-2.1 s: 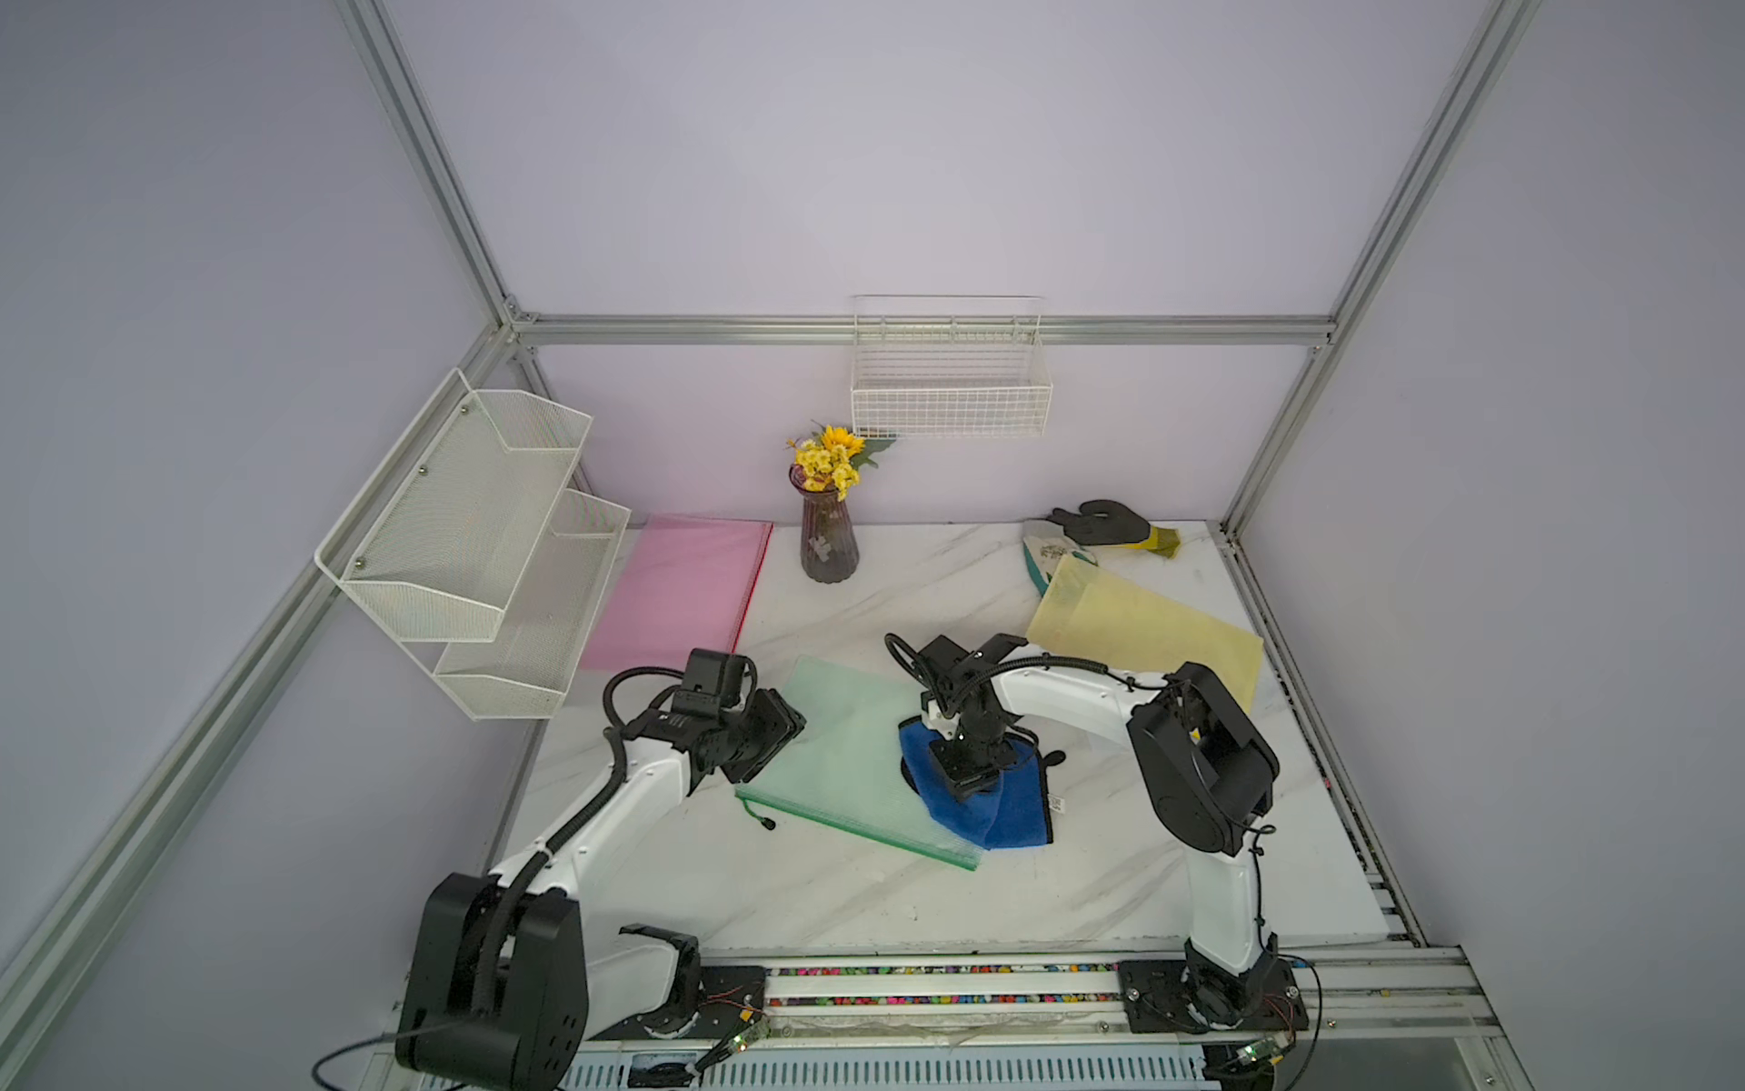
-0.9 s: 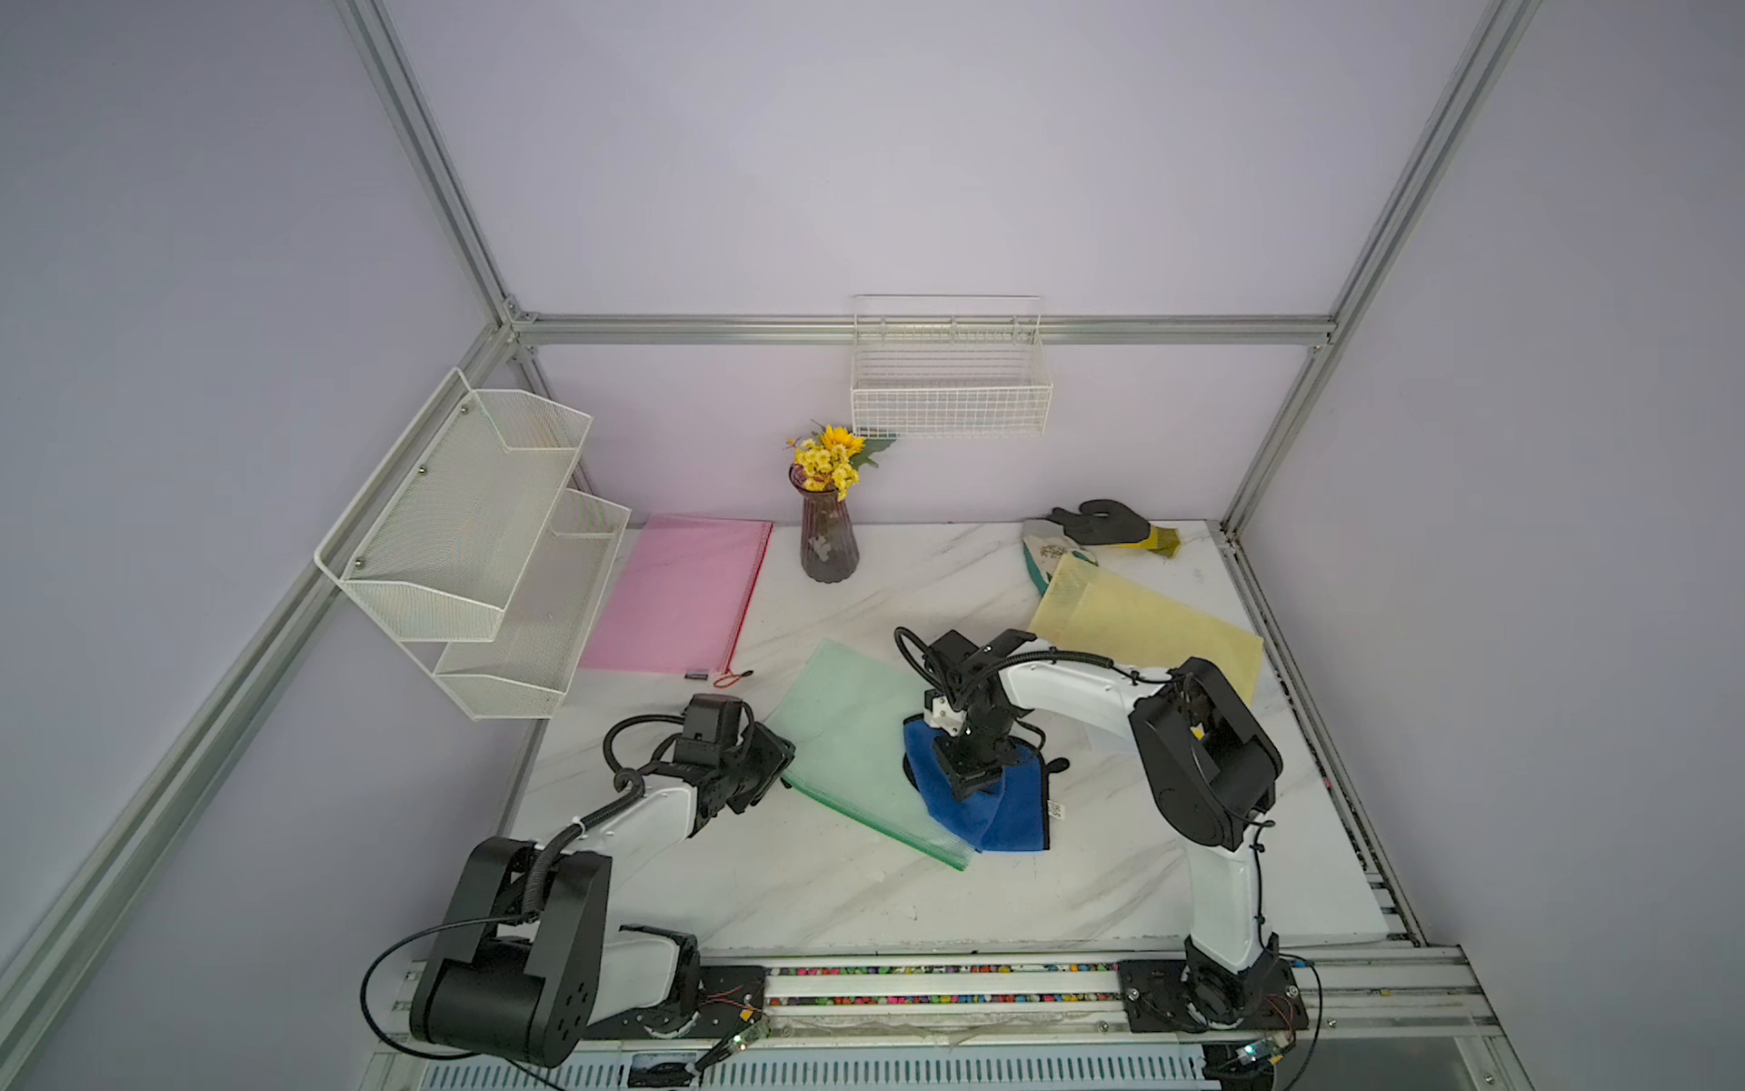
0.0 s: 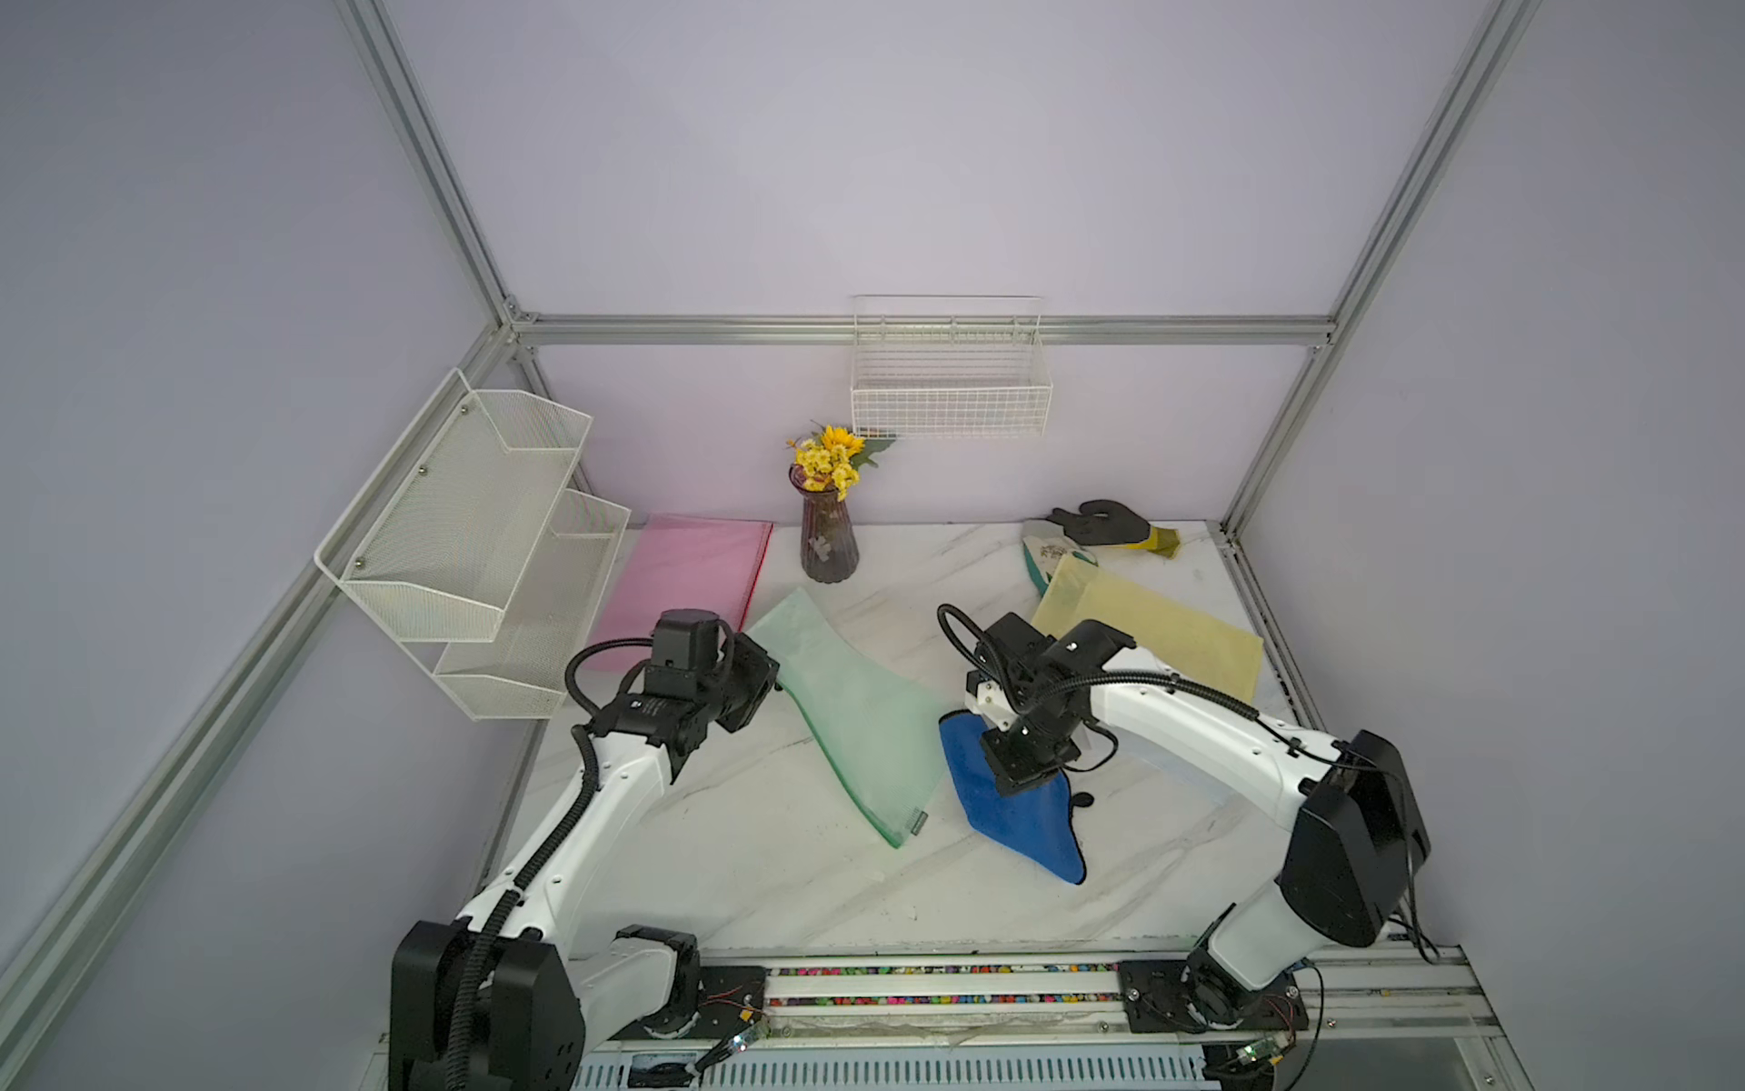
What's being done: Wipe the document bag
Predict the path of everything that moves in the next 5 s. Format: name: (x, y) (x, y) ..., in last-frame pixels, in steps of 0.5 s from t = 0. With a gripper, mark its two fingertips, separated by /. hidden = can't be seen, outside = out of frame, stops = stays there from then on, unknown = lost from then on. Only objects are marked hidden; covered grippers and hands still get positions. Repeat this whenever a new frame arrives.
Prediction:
green document bag: (859, 715) (897, 545) (1058, 556) (1135, 589) (1148, 649) (1134, 641) (1153, 644) stops
blue cloth: (1014, 794) (1047, 878) (1041, 884) (1032, 893) (1025, 900) (1022, 903) (1014, 908) (990, 914) (976, 908) (960, 846) (954, 832)
robot's left gripper: (777, 663)/(777, 661) (878, 456)/(879, 455) (1071, 436)/(1072, 436) (1063, 572)/(1064, 571) (1049, 642)/(1050, 641) (1046, 634)/(1046, 633) (1065, 652)/(1081, 615) (1054, 694)/(1078, 654) (817, 605)/(849, 565) (719, 712)/(745, 667) (705, 691)/(722, 644)
robot's right gripper: (1004, 795)/(1005, 795) (1018, 895)/(1019, 894) (1010, 902)/(1011, 902) (1003, 907)/(1004, 907) (994, 913)/(995, 912) (990, 915)/(991, 914) (980, 919)/(981, 918) (959, 924)/(959, 924) (944, 904)/(945, 904) (926, 842)/(928, 842) (921, 828)/(923, 828)

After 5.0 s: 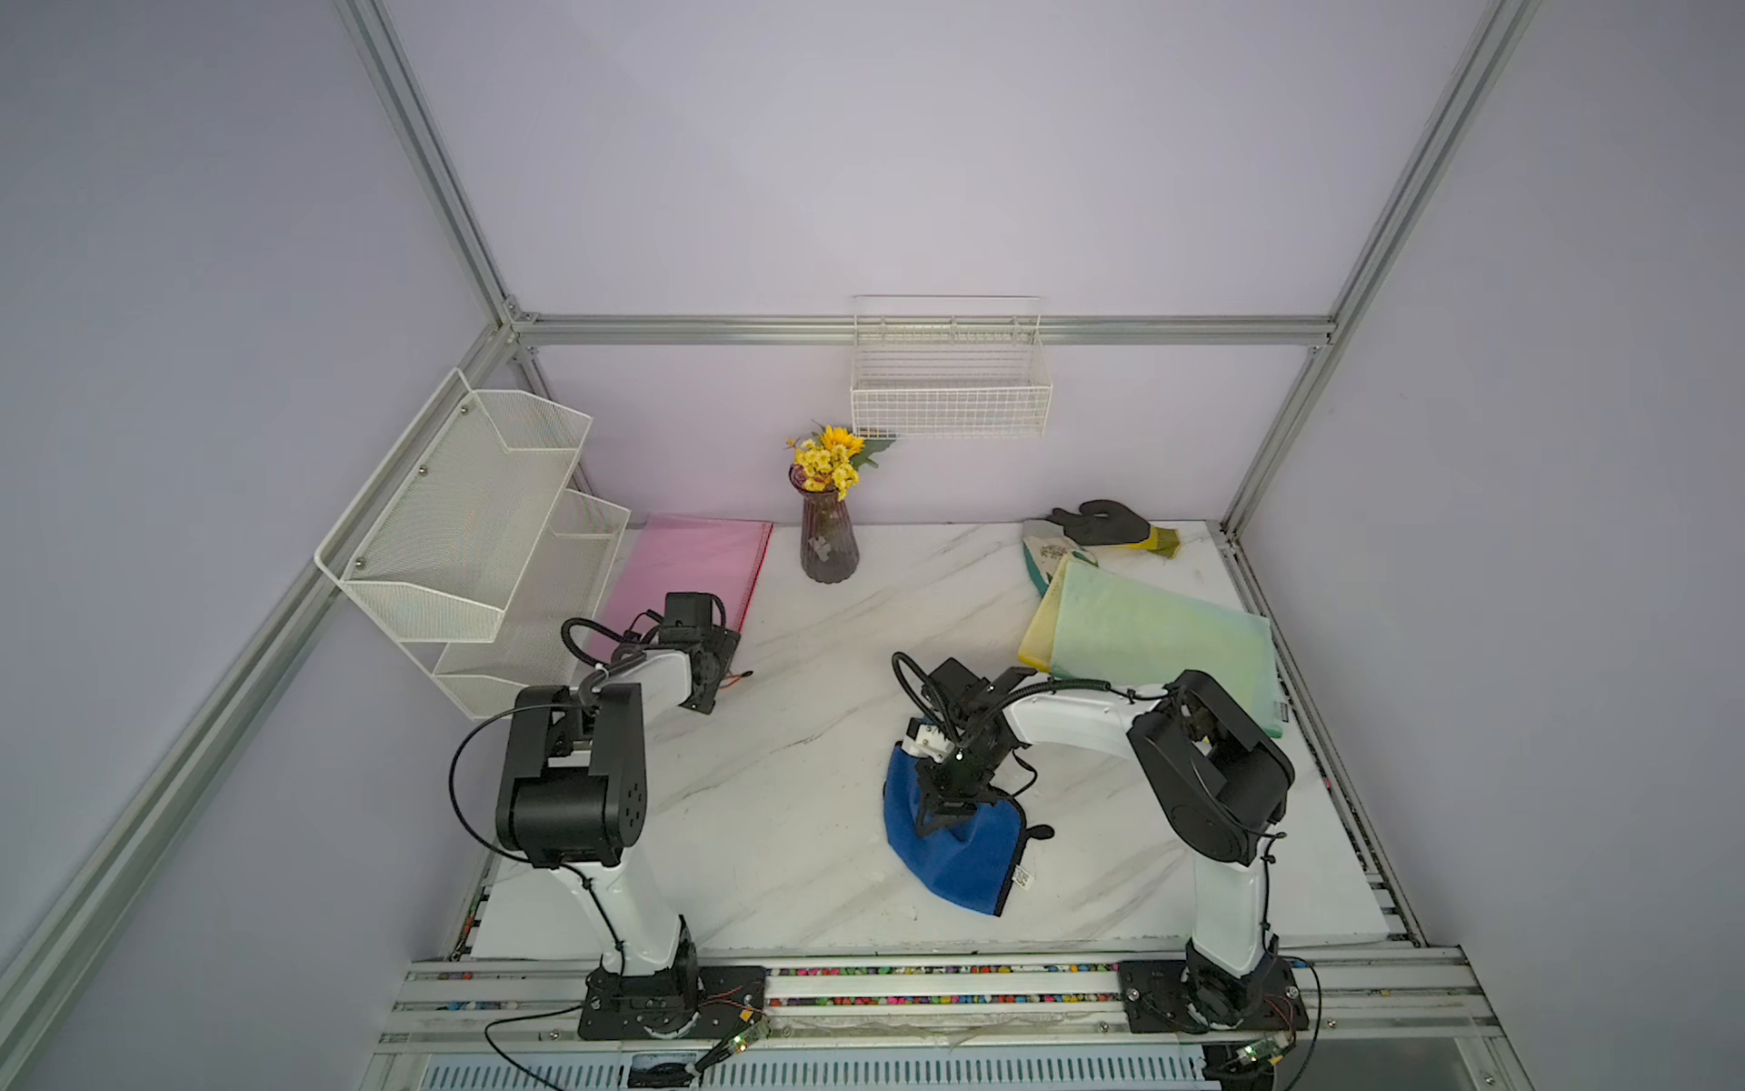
pink document bag: (679, 595) (682, 584) (717, 595) (761, 690) (889, 747) (903, 772) (879, 759) (858, 745) (845, 742) (789, 705) (594, 613)
blue cloth: (954, 832) (954, 821) (963, 788) (954, 696) (853, 726) (892, 731) (924, 731) (930, 748) (962, 716) (976, 706) (981, 739)
robot's left gripper: (705, 691)/(722, 644) (718, 647)/(725, 616) (752, 658)/(752, 657) (762, 769)/(762, 768) (844, 818)/(845, 817) (820, 840)/(820, 839) (806, 829)/(806, 828) (806, 823)/(807, 822) (803, 829)/(804, 828) (755, 788)/(756, 788) (651, 676)/(652, 675)
robot's right gripper: (921, 828)/(923, 828) (920, 814)/(921, 814) (933, 780)/(934, 780) (934, 676)/(935, 676) (831, 708)/(832, 708) (888, 721)/(889, 721) (854, 759)/(855, 759) (980, 727)/(981, 727) (808, 762)/(809, 761) (963, 721)/(964, 721) (970, 744)/(971, 744)

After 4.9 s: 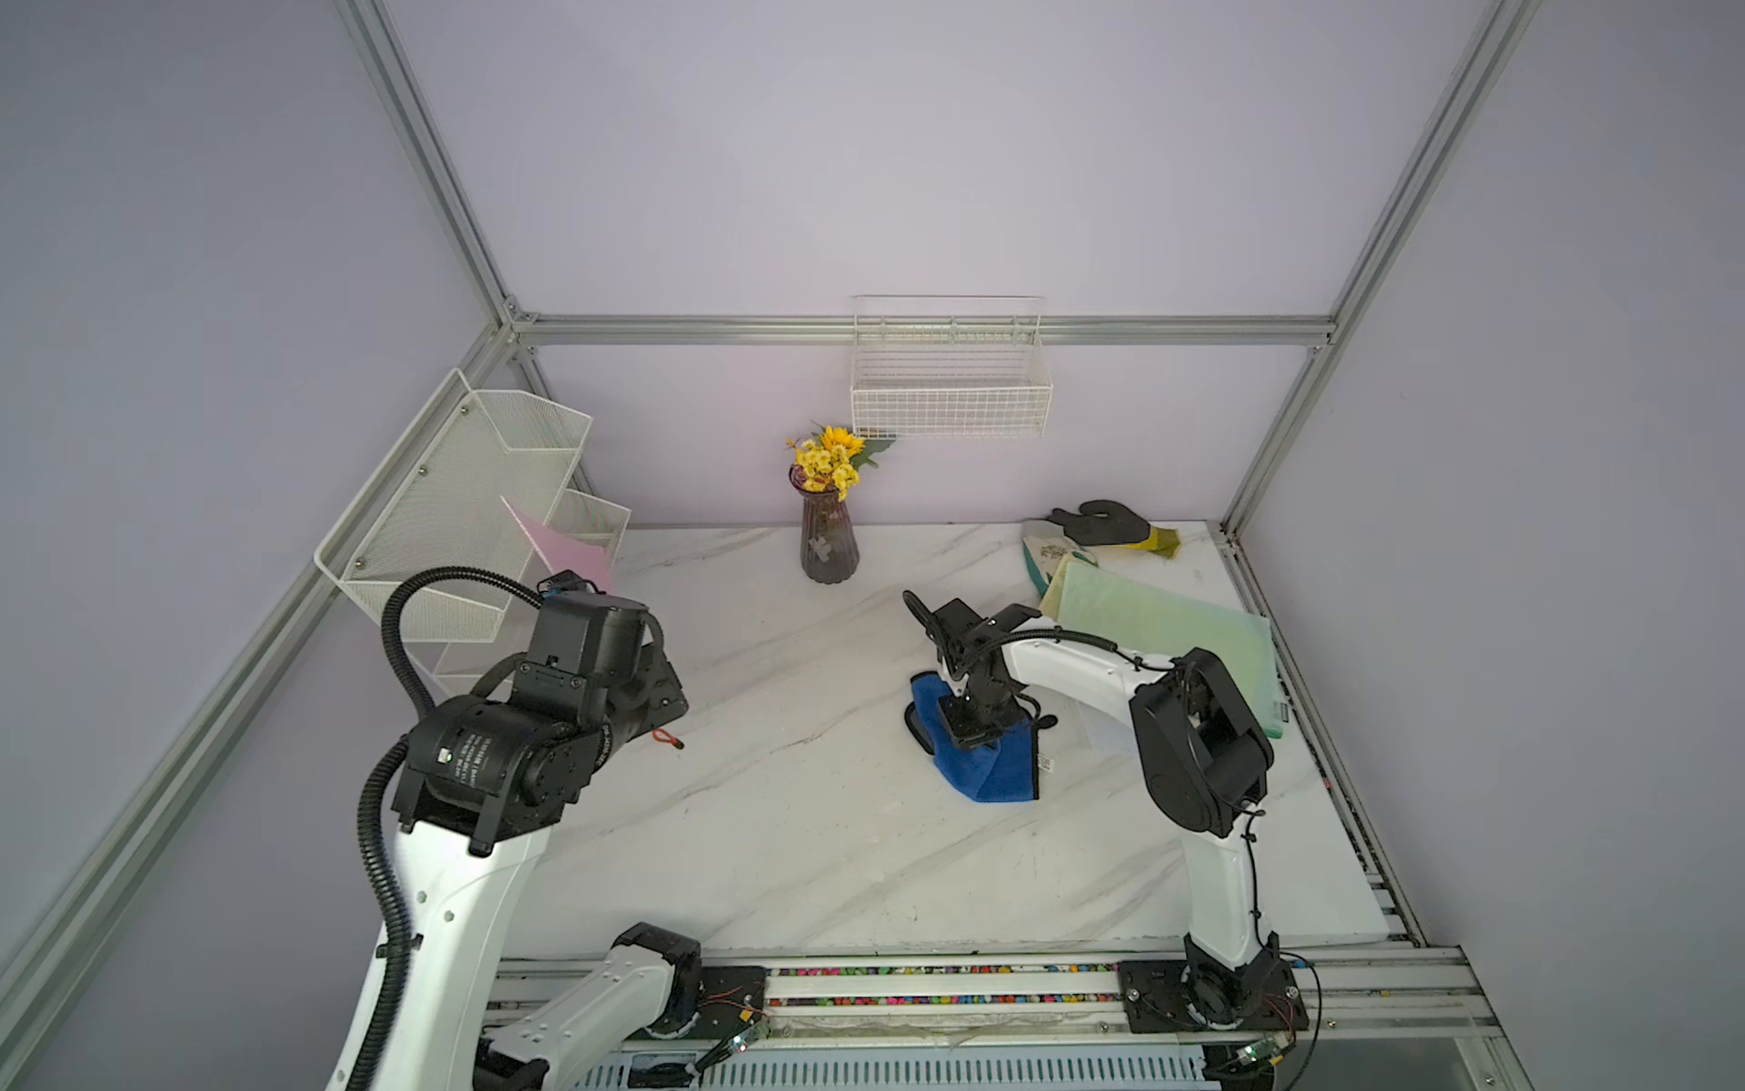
pink document bag: (567, 595) (766, 728) (811, 744) (834, 753) (834, 751) (834, 748) stops
blue cloth: (976, 742) (1014, 717) (998, 692) (963, 685) (865, 703) (844, 714) (841, 726) (915, 726) (802, 728) (912, 676) (909, 708)
robot's left gripper: (649, 680)/(651, 680) (877, 724)/(878, 724) (933, 748)/(981, 751) (831, 687)/(850, 680) (764, 798)/(765, 797) (760, 816)/(760, 815) (762, 812)/(763, 811) (768, 802)/(768, 802) (768, 802)/(769, 802) (770, 801)/(770, 800) (757, 789)/(782, 771)
robot's right gripper: (967, 744)/(968, 744) (992, 695)/(994, 694) (1002, 675)/(1003, 675) (939, 655)/(940, 655) (802, 709)/(803, 709) (768, 736)/(768, 736) (901, 689)/(902, 689) (860, 782)/(861, 782) (789, 693)/(790, 693) (863, 692)/(864, 692) (900, 685)/(901, 684)

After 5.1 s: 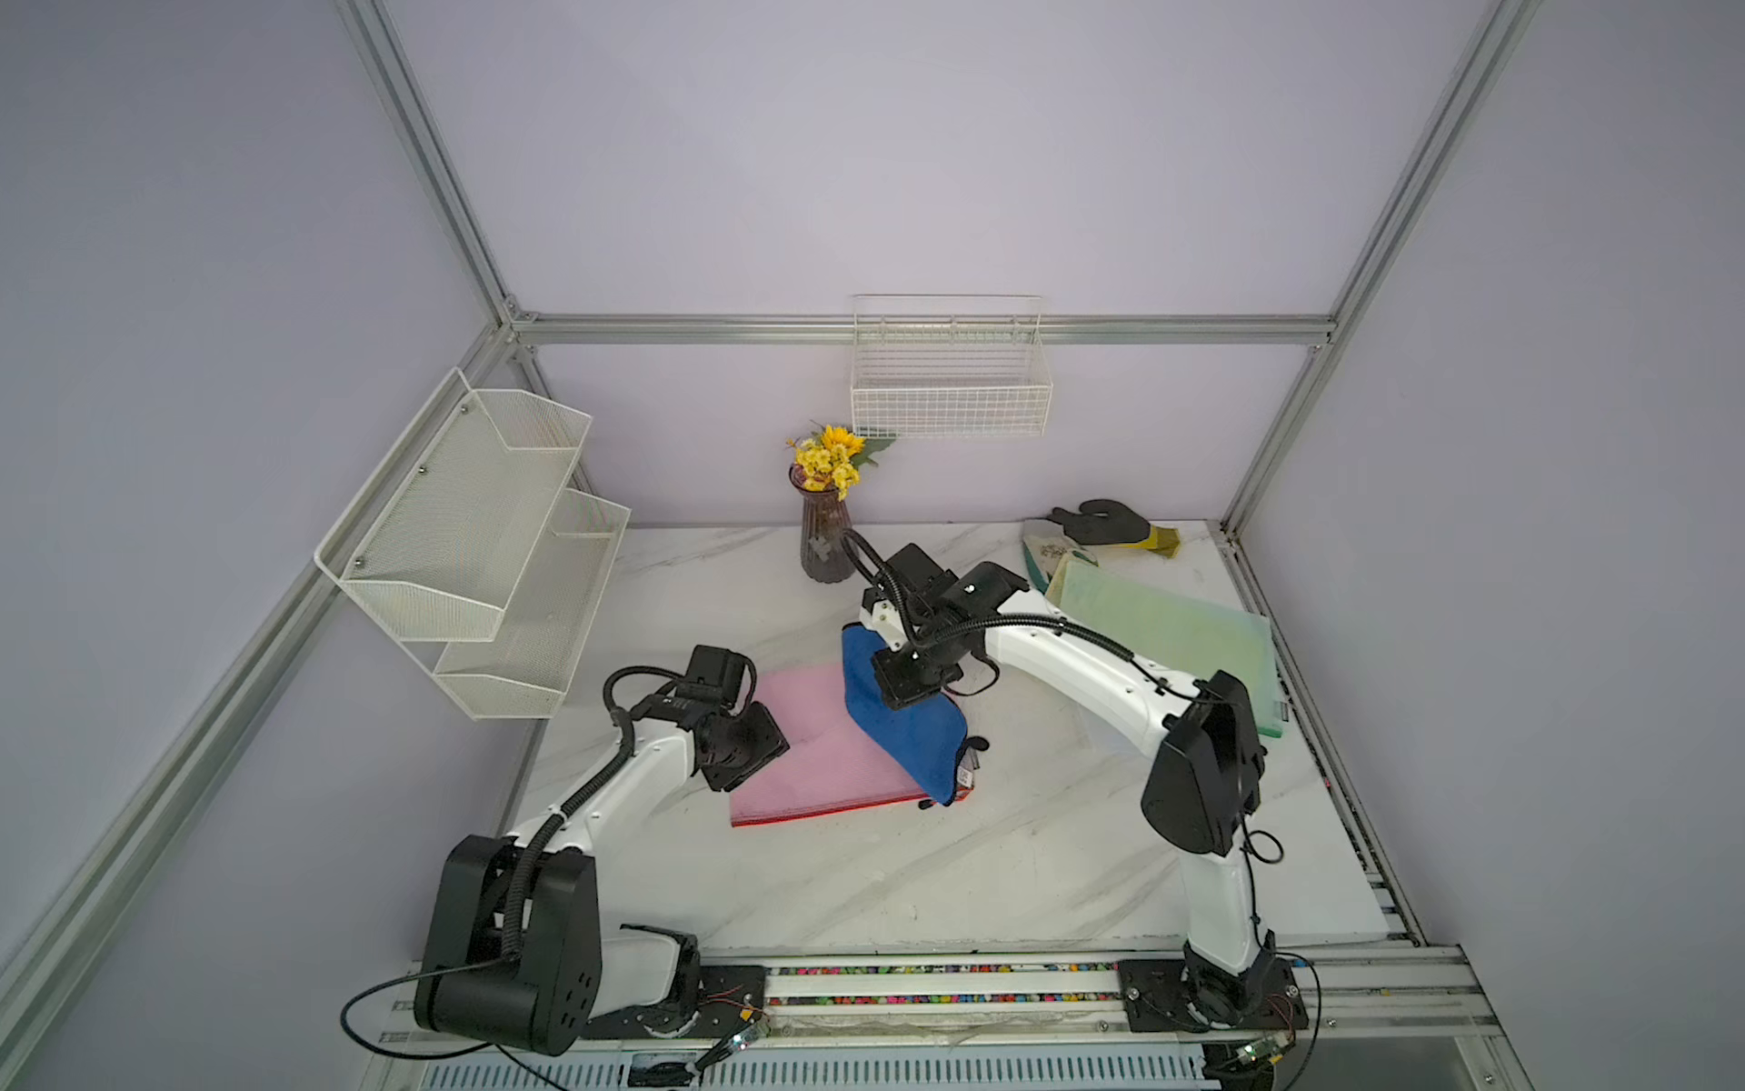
pink document bag: (845, 742) (845, 742) (845, 742) (875, 736) (875, 736) (875, 736) (875, 736) (875, 736) (875, 736) (878, 731) (970, 629)
blue cloth: (905, 715) (909, 773) (913, 832) (932, 825) (930, 830) (930, 833) (927, 840) (911, 840) (913, 840) (916, 840) (896, 838)
robot's left gripper: (756, 764)/(786, 742) (768, 715)/(800, 688) (852, 774)/(887, 761) (874, 776)/(905, 758) (835, 767)/(860, 741) (856, 752)/(885, 721) (868, 797)/(870, 796) (851, 798)/(852, 797) (858, 796)/(859, 796) (864, 793)/(865, 792) (834, 795)/(835, 795)
robot's right gripper: (886, 702)/(887, 701) (867, 819)/(888, 815) (862, 796)/(909, 795) (890, 794)/(939, 790) (884, 815)/(928, 810) (885, 816)/(927, 810) (879, 796)/(916, 793) (944, 737)/(993, 744) (958, 755)/(1003, 765) (958, 758)/(964, 760) (1042, 643)/(1043, 643)

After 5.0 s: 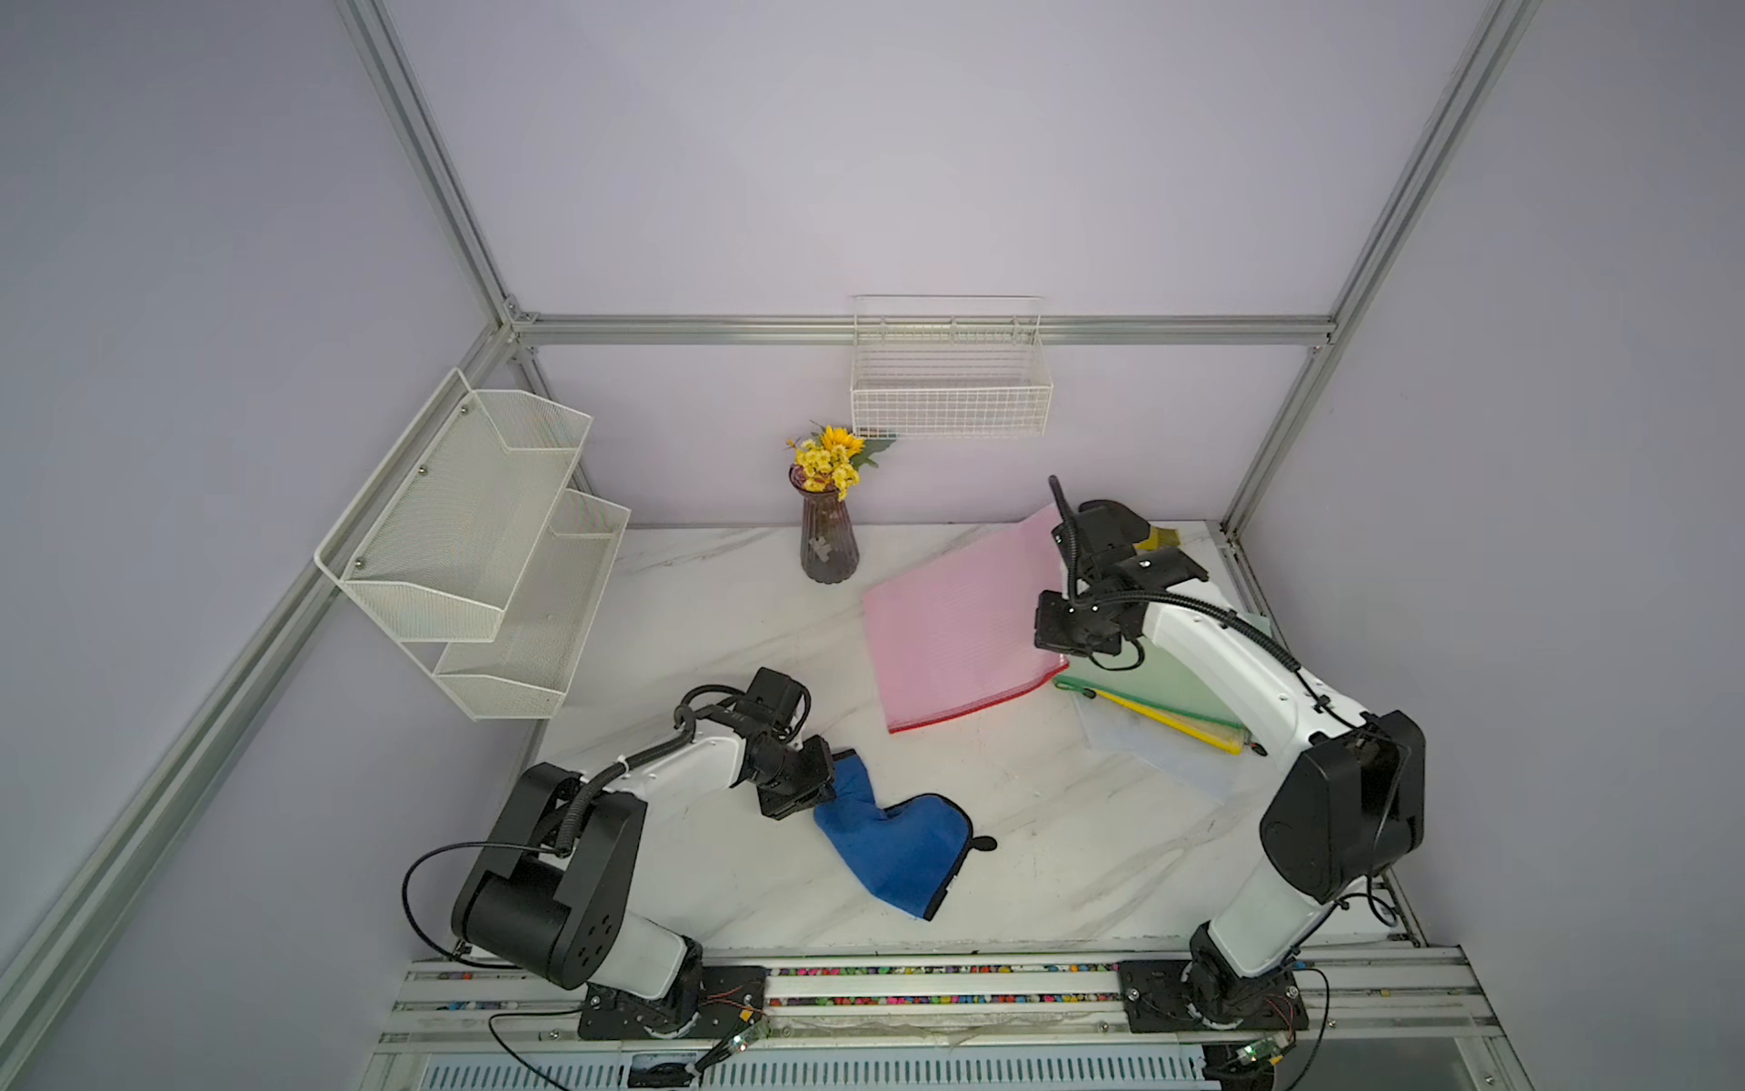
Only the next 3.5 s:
pink document bag: (976, 622) (1108, 644) (1134, 644) stops
robot's left gripper: (833, 797)/(834, 796) (834, 783)/(835, 783) (823, 781)/(847, 769) (785, 718)/(836, 692) (677, 678)/(749, 652) (625, 707)/(697, 688) (635, 693)/(702, 674) (648, 682)/(715, 668)
robot's right gripper: (1057, 639)/(1057, 639) (1208, 688)/(1209, 688) (1205, 684)/(1240, 685) (1187, 650)/(1258, 662) (1157, 675)/(1222, 701) (1135, 673)/(1195, 691) (1114, 664)/(1174, 675) (1112, 662)/(1172, 672)

